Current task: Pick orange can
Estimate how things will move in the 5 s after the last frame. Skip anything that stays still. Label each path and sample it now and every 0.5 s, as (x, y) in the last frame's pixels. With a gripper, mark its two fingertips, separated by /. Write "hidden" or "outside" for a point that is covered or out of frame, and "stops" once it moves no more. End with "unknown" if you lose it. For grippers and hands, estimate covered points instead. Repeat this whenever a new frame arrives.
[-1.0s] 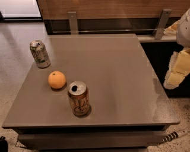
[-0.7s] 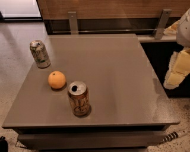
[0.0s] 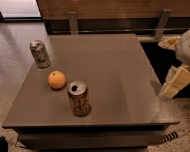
robot gripper: (159, 44)/(160, 98) (142, 52)/(144, 106) (125, 59)/(128, 114) (116, 56)/(118, 112) (113, 54)/(116, 111) (105, 62)/(103, 114) (96, 69)/(92, 118) (88, 72)/(86, 123) (80, 77)/(78, 122) (76, 84)/(72, 113) (74, 86)/(69, 109)

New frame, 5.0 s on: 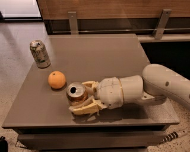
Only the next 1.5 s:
orange can: (78, 99) (77, 97) (76, 81) (75, 68)
robot gripper: (74, 86)/(69, 109) (73, 84)/(69, 107) (72, 68)/(67, 92) (71, 55)/(66, 80)

